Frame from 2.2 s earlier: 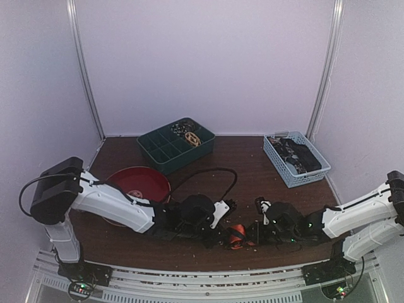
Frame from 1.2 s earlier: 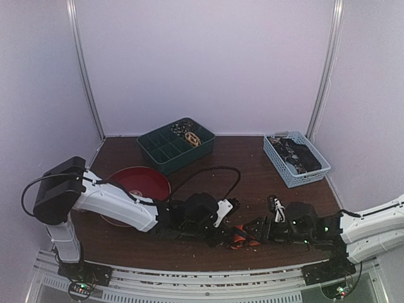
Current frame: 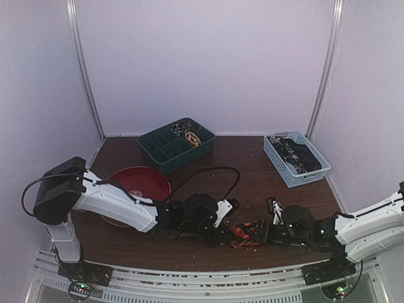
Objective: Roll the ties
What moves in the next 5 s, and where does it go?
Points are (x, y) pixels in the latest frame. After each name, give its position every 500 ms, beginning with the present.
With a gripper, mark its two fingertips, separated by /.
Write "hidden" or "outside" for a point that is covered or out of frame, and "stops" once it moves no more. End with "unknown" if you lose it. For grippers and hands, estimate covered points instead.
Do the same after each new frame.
orange and black striped tie: (244, 235) (244, 235) (242, 237) (239, 238) (239, 238) (240, 238) (242, 237) (245, 236) (248, 235) (252, 235) (252, 235)
left gripper: (237, 234)/(233, 242) (236, 234)/(232, 243) (227, 239)/(224, 248) (224, 240)/(220, 248) (222, 240)/(216, 246) (227, 239)/(221, 244) (231, 237)/(225, 243) (236, 235)/(229, 242) (241, 233)/(235, 239) (244, 232)/(240, 237) (244, 232)/(240, 237)
right gripper: (246, 227)/(249, 239) (249, 227)/(251, 237) (246, 231)/(249, 238) (244, 233)/(247, 239) (245, 233)/(249, 239) (248, 233)/(250, 240) (250, 233)/(253, 240) (253, 234)/(255, 241) (256, 235)/(258, 242) (260, 234)/(263, 240) (260, 227)/(264, 234)

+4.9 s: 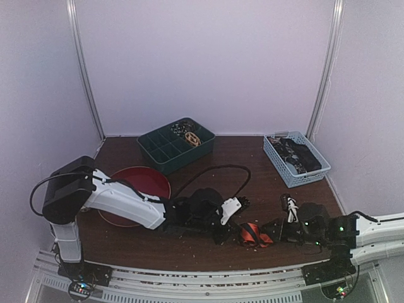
left gripper: (244, 232)/(240, 237) (243, 232)/(239, 237) (235, 232)/(231, 238) (232, 234)/(228, 239) (242, 234)/(238, 238) (249, 234)/(246, 238) (252, 234)/(250, 237) (250, 233)/(248, 238) (243, 233)/(239, 238) (229, 233)/(226, 237) (241, 235)/(238, 238)
right gripper: (261, 227)/(265, 234) (256, 230)/(259, 238) (252, 231)/(255, 239) (251, 230)/(255, 239) (257, 231)/(260, 238) (263, 229)/(266, 237) (267, 229)/(270, 236) (265, 231)/(267, 238) (258, 231)/(260, 239) stops

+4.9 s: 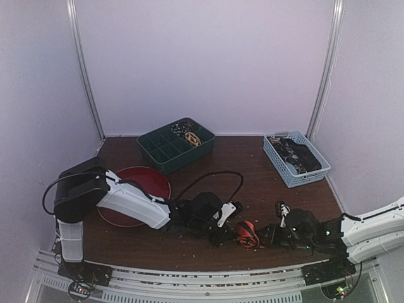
left gripper: (241, 235)/(238, 238) (241, 236)/(238, 239) (241, 236)/(238, 239) (240, 235)/(237, 239) (236, 234)/(233, 238) (239, 233)/(236, 238) (244, 232)/(241, 237) (249, 231)/(245, 237) (245, 232)/(242, 239) (243, 231)/(239, 236) (251, 233)/(247, 239)
right gripper: (256, 232)/(259, 239) (259, 230)/(263, 237) (258, 232)/(261, 240) (254, 232)/(257, 240) (250, 233)/(252, 241) (253, 231)/(255, 239) (256, 224)/(259, 234) (256, 220)/(261, 231) (261, 227)/(263, 238) stops

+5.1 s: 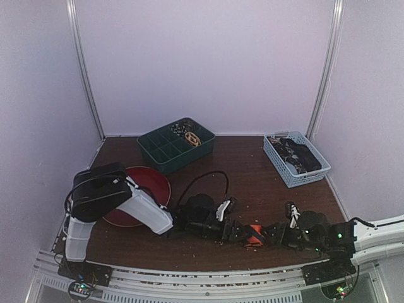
orange and black striped tie: (254, 235) (253, 238) (253, 240) (252, 241) (249, 245) (249, 248) stops
left gripper: (252, 234)/(249, 239) (254, 236)/(250, 244) (253, 237)/(250, 248) (251, 239)/(247, 249) (249, 243)/(246, 254) (249, 247)/(246, 259) (249, 248)/(245, 258) (250, 246)/(247, 258) (248, 247)/(245, 258) stops
right gripper: (262, 229)/(264, 239) (261, 232)/(263, 242) (263, 233)/(264, 243) (261, 234)/(263, 244) (257, 239)/(259, 247) (255, 241)/(257, 248) (258, 238)/(261, 246) (264, 234)/(269, 242) (263, 242)/(267, 249) (262, 243)/(265, 249) (267, 241)/(271, 246)

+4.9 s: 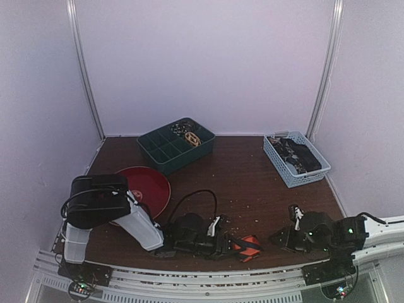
orange and black striped tie: (248, 248) (247, 248) (242, 240) (236, 231) (236, 231) (236, 231) (234, 231) (233, 231) (231, 231) stops
left gripper: (247, 247)/(244, 258) (246, 247)/(243, 258) (242, 239)/(239, 249) (235, 231)/(231, 242) (228, 232)/(224, 241) (227, 222)/(224, 228) (223, 217)/(220, 221) (221, 212)/(218, 216) (220, 223)/(217, 227) (224, 224)/(219, 233) (217, 218)/(213, 222)
right gripper: (268, 237)/(272, 243) (265, 251)/(268, 256) (255, 242)/(258, 249) (250, 229)/(253, 235) (253, 224)/(256, 231) (256, 223)/(260, 228) (253, 229)/(256, 235) (247, 233)/(250, 239) (240, 235)/(242, 242) (238, 235)/(239, 242) (245, 223)/(249, 232)

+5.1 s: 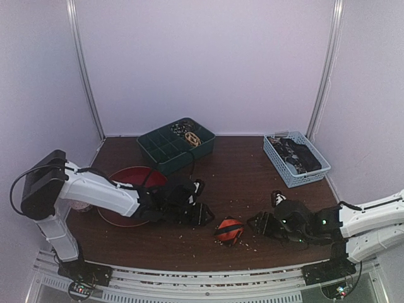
left gripper: (215, 217)/(211, 220) (219, 224)/(216, 228) (219, 224)/(216, 232) (220, 225)/(217, 232) (222, 226)/(218, 233) (225, 222)/(220, 233) (228, 224)/(222, 235) (227, 226)/(221, 238) (230, 224)/(223, 239) (233, 227)/(226, 242) (232, 226)/(226, 240)
right gripper: (247, 221)/(251, 230) (240, 222)/(243, 232) (235, 226)/(237, 237) (235, 227)/(238, 238) (237, 226)/(241, 238) (237, 226)/(241, 238) (237, 226)/(241, 237) (236, 225)/(240, 236) stops

